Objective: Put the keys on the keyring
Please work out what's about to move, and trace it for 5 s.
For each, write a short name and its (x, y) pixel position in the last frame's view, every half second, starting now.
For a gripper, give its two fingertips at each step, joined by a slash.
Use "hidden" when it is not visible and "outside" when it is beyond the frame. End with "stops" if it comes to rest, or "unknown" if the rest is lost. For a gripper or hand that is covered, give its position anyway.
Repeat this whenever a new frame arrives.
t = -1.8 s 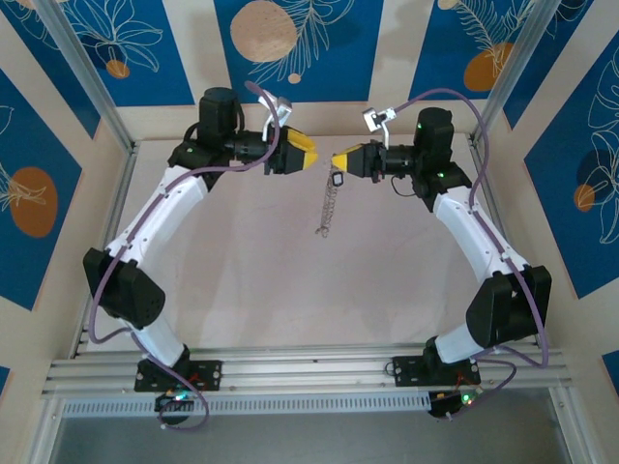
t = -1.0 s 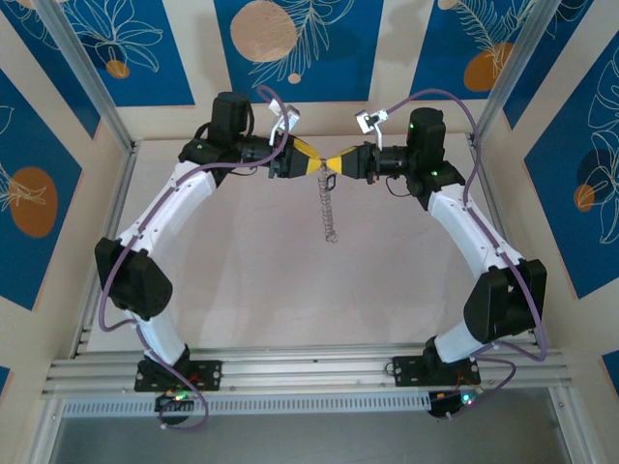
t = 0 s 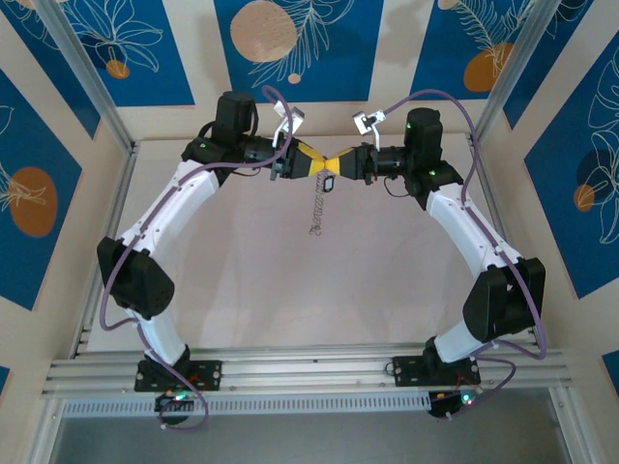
metal oval plate with keyrings: (320, 200) (323, 202) (326, 203) (325, 196) (324, 190) (325, 188) (329, 189) (330, 186) (323, 184) stops
key with black tag: (329, 183) (332, 184) (334, 184) (335, 178) (336, 173) (337, 169) (337, 166) (338, 166) (331, 169) (327, 170) (324, 171)
robot's left gripper: (324, 164)/(324, 167) (324, 166)/(324, 166) (331, 170)/(331, 170) (332, 154)/(332, 154) stops
robot's right gripper: (326, 164)/(326, 164) (326, 164)/(326, 164) (338, 158)/(338, 153) (348, 176)/(351, 172) (337, 187)/(342, 179) (335, 179)/(342, 171) (329, 172)/(333, 167) (329, 173)/(329, 172) (319, 182)/(319, 181) (318, 182)/(318, 181) (310, 182)/(311, 182)

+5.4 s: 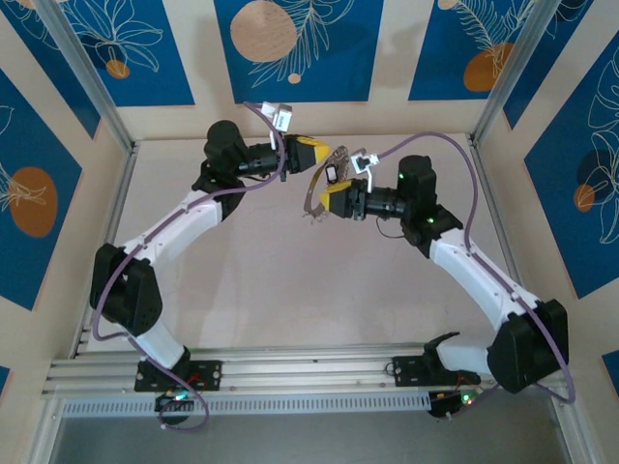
metal oval plate with keyrings: (327, 184) (326, 181) (326, 186) (325, 187) (324, 187) (324, 185) (327, 190) (331, 197) (330, 200) (323, 202) (325, 202)
key with black tag: (331, 172) (329, 167) (327, 169) (327, 168) (326, 167) (324, 168) (326, 174) (329, 182) stops
robot's left gripper: (329, 149)/(329, 149) (326, 147)/(326, 147) (325, 147)/(325, 147) (325, 146)/(325, 146) (325, 146)/(325, 146) (324, 145)/(325, 147) (318, 147)/(318, 154) (317, 158)/(318, 165) (320, 162)/(321, 168) (325, 166)/(325, 171) (327, 168)/(327, 168)
robot's right gripper: (320, 196)/(325, 191) (347, 186)/(353, 182) (341, 148)/(345, 146) (334, 145)/(337, 144) (330, 145)/(331, 145) (329, 144)/(329, 144) (335, 150)/(335, 150) (332, 160)/(332, 160) (330, 164)/(330, 164) stops

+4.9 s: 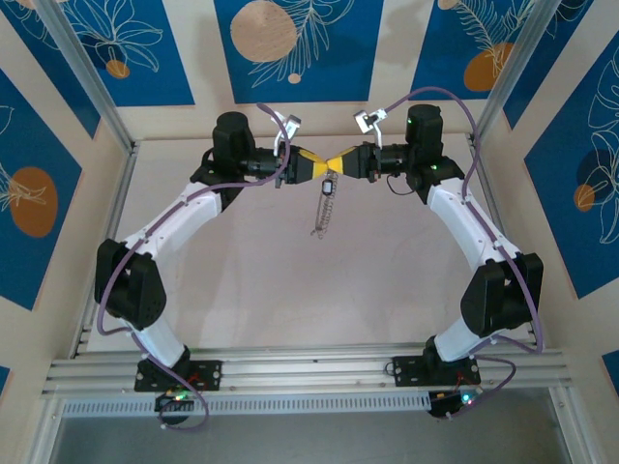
key with black tag: (327, 186) (328, 184) (329, 180) (329, 177) (328, 176) (328, 175) (330, 176) (336, 174) (339, 170) (337, 170) (332, 172)
robot's right gripper: (328, 164)/(328, 164) (333, 161)/(334, 159) (344, 176)/(348, 172) (328, 185)/(333, 178) (325, 182)/(331, 175) (323, 180)/(323, 179) (329, 183)/(329, 182) (334, 178)/(335, 178) (340, 171)/(340, 171) (336, 175)/(336, 175) (331, 175)/(332, 175)

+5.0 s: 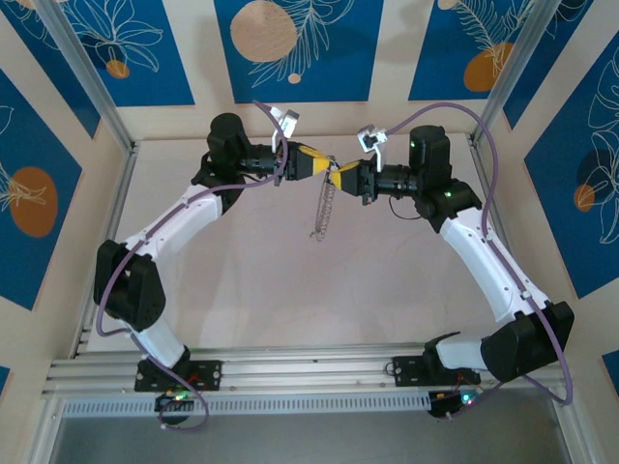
metal oval plate with keyrings: (325, 199) (330, 198) (329, 198) (332, 194) (332, 192) (327, 184) (319, 183) (315, 200) (315, 204) stops
key with black tag: (332, 172) (340, 167) (340, 166) (344, 164) (340, 163) (333, 161) (325, 183) (318, 222) (313, 231) (308, 241) (308, 241)
robot's left gripper: (329, 163)/(329, 163) (330, 165)/(330, 165) (330, 165)/(330, 165) (322, 162)/(324, 170) (291, 158)/(299, 165) (281, 167)/(291, 173) (278, 169)/(287, 174) (277, 174)/(286, 179) (277, 174)/(287, 179) (266, 170)/(285, 179) (190, 173)/(226, 177)
robot's right gripper: (332, 175)/(332, 175) (340, 170)/(341, 170) (339, 169)/(339, 169) (344, 167)/(344, 167) (340, 170)/(340, 169) (331, 155)/(331, 155) (323, 186)/(323, 186) (316, 226)/(317, 226) (299, 245)/(308, 245) (323, 210)/(347, 208) (388, 187)/(421, 196)

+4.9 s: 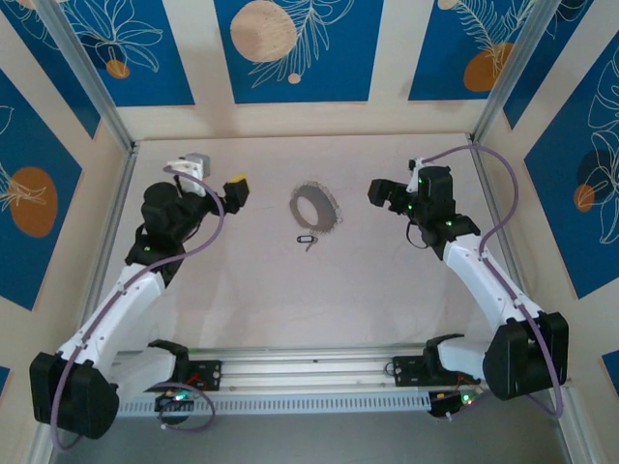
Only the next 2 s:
robot's left gripper: (209, 168)/(243, 175) (179, 216)/(214, 217) (186, 229)/(219, 231) (189, 216)/(221, 220) (189, 217)/(222, 220)
robot's right gripper: (376, 185)/(408, 192) (408, 202)/(441, 210) (393, 225)/(424, 226) (390, 217)/(420, 216) (390, 217)/(420, 216)

